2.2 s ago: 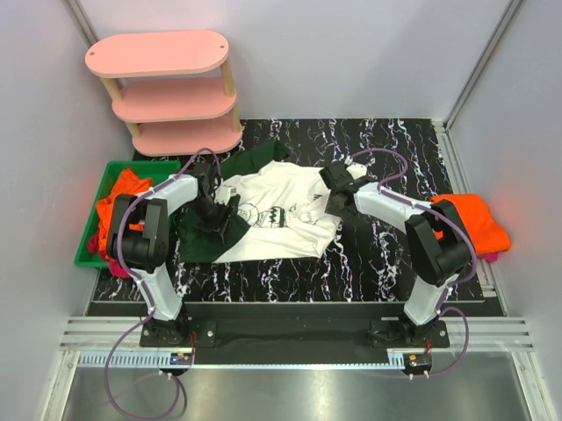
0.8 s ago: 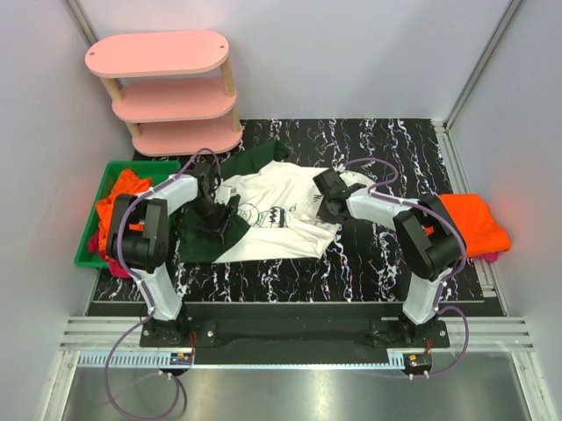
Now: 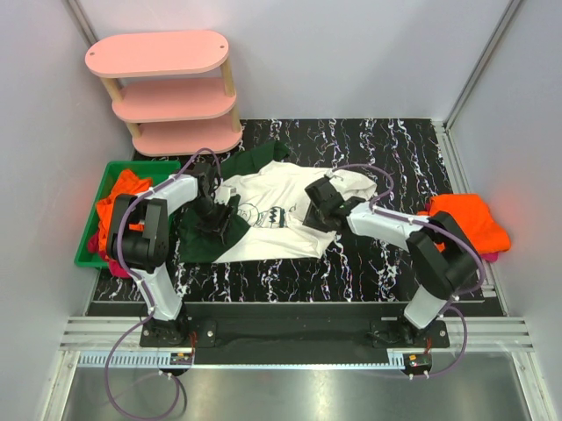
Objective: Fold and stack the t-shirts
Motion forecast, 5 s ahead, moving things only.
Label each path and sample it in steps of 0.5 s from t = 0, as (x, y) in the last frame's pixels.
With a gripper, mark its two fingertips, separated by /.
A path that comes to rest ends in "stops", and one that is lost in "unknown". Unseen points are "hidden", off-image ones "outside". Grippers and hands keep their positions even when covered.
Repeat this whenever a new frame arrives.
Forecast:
white t-shirt with green sleeves: (267, 209) (267, 209) (267, 209) (267, 209) (267, 209) (268, 209) (270, 210) (277, 215) (281, 218) stops
robot's left gripper: (213, 243)/(226, 246) (213, 243)/(226, 246) (213, 243)/(226, 246) (213, 243)/(226, 246) (213, 243)/(226, 246) (213, 243)/(225, 246) (213, 243)/(224, 246) (210, 244)/(221, 246) (209, 245)/(220, 246) (215, 217)/(227, 218) (224, 193)/(235, 194)
robot's right gripper: (305, 222)/(313, 224) (299, 215)/(307, 218) (300, 211)/(309, 214) (296, 198)/(305, 201) (301, 204)/(309, 207) (316, 213)/(316, 213) (355, 218)/(355, 218) (383, 245)/(383, 245) (385, 248)/(393, 251) (375, 187)/(381, 190) (361, 174)/(361, 174)

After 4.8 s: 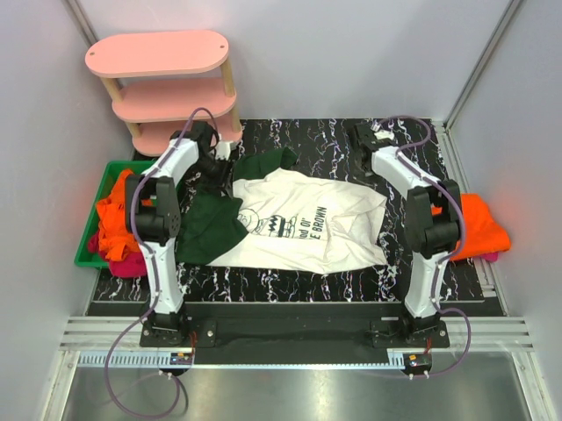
white t-shirt with green sleeves: (281, 218) (281, 218) (281, 218) (270, 213) (268, 212) (268, 212) (269, 210) (272, 207) stops
robot's left gripper: (222, 198)/(233, 199) (226, 192)/(237, 193) (224, 193)/(235, 194) (205, 191)/(217, 191) (207, 191)/(220, 190) (210, 207)/(222, 206) (211, 214)/(222, 213) (211, 214)/(222, 213) (213, 208)/(224, 207) (207, 221)/(219, 221) (204, 225)/(216, 225)
robot's right gripper: (368, 182)/(368, 182) (358, 182)/(358, 182) (356, 183)/(356, 183) (354, 175)/(359, 176) (355, 189)/(363, 192) (354, 194)/(357, 195) (367, 191)/(367, 191) (383, 182)/(386, 182) (373, 179)/(391, 185) (360, 229)/(378, 235) (355, 218)/(372, 223)

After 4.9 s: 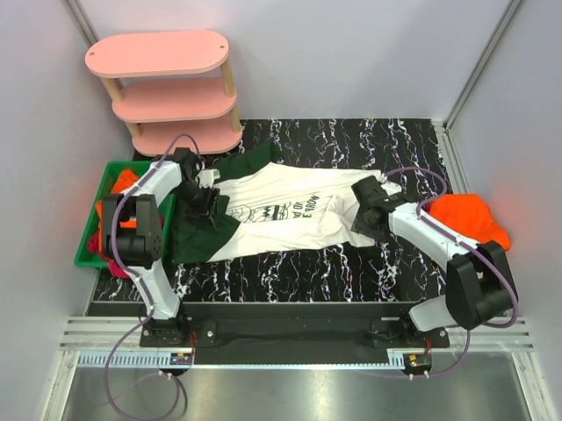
white t-shirt with green sleeves: (272, 206) (272, 206) (272, 206) (272, 206) (280, 210) (288, 214) stops
robot's left gripper: (206, 230)/(217, 230) (192, 218)/(205, 218) (189, 221)/(202, 221) (189, 222)/(202, 222) (191, 222)/(203, 222) (192, 224)/(204, 223) (192, 224)/(204, 223) stops
robot's right gripper: (359, 231)/(376, 237) (341, 199)/(357, 200) (328, 212)/(342, 211) (336, 221)/(336, 221) (361, 222)/(361, 222) (369, 250)/(369, 250) (363, 227)/(378, 231) (376, 242)/(387, 247) (370, 243)/(379, 249) (382, 236)/(391, 243) (379, 244)/(389, 249)

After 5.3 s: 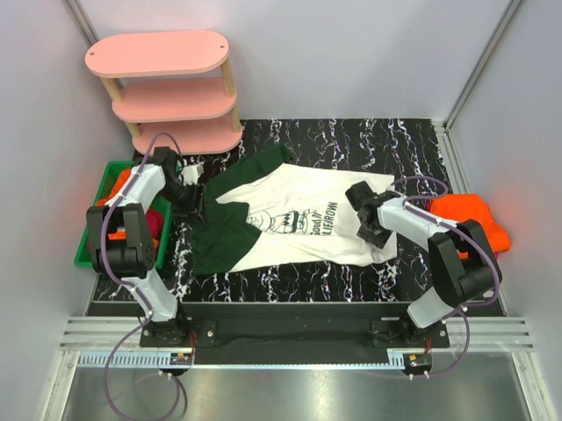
white t-shirt with green sleeves: (290, 214) (290, 214) (290, 213) (291, 213) (292, 214) (293, 214) (293, 214) (293, 214) (293, 214) (293, 213) (281, 199)
robot's left gripper: (196, 227)/(207, 226) (196, 227)/(207, 226) (197, 227)/(207, 226) (198, 227)/(207, 226) (197, 223)/(204, 222) (196, 219)/(219, 220) (188, 207)/(212, 206) (196, 214)/(210, 213) (202, 214)/(206, 214) (199, 208)/(199, 208) (158, 156)/(158, 156)
robot's right gripper: (369, 240)/(379, 245) (372, 242)/(373, 242) (383, 226)/(383, 226) (392, 231)/(392, 231) (396, 226)/(396, 226) (393, 228)/(393, 228) (392, 227)/(392, 227) (390, 227)/(390, 227) (389, 226)/(389, 226) (390, 226)/(390, 226) (398, 174)/(398, 174)

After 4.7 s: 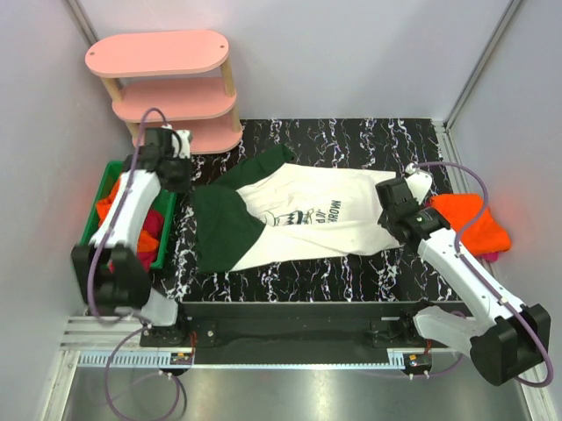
white t-shirt with green sleeves: (292, 211) (276, 194) (269, 183) (284, 203) (291, 204) (281, 163) (277, 154) (277, 192) (273, 165) (269, 122) (268, 161)
robot's left gripper: (191, 193)/(191, 193) (153, 156)/(153, 156) (133, 148)/(133, 148) (164, 189)/(164, 189) (183, 212)/(183, 212) (142, 123)/(142, 123) (67, 112)/(67, 112) (2, 133)/(2, 133) (92, 79)/(92, 79) (69, 35)/(69, 35) (67, 112)/(67, 112)
robot's right gripper: (391, 217)/(391, 217) (400, 168)/(400, 168) (422, 139)/(422, 139) (405, 201)/(405, 201) (392, 224)/(392, 224) (411, 140)/(411, 140) (446, 103)/(446, 103) (505, 85)/(505, 85) (419, 76)/(419, 76) (440, 34)/(440, 34) (446, 95)/(446, 95)

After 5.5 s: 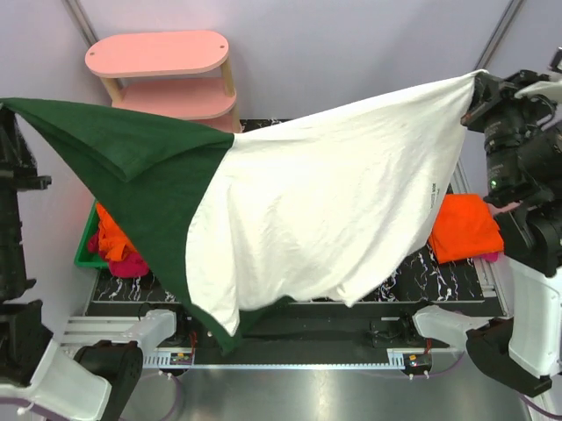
white t-shirt with green sleeves: (268, 203) (264, 171) (260, 138) (259, 116) (283, 175) (281, 186) (283, 197) (284, 200) stops
robot's left gripper: (8, 116)/(8, 116) (134, 66)/(134, 66) outside (138, 60)/(138, 60) (172, 168)/(172, 168) (182, 206)/(182, 206) (186, 237)/(186, 237) (181, 253)/(181, 253) (183, 244)/(183, 244) (181, 218)/(181, 218) (178, 203)/(178, 203)
robot's right gripper: (481, 70)/(481, 70) (408, 75)/(408, 75) (411, 16)/(411, 16) (397, 91)/(397, 91) (397, 176)/(397, 176) (394, 216)/(394, 216) (390, 232)/(390, 232) (397, 249)/(397, 249) (391, 245)/(391, 245) (394, 244)/(394, 244) (402, 239)/(402, 239)

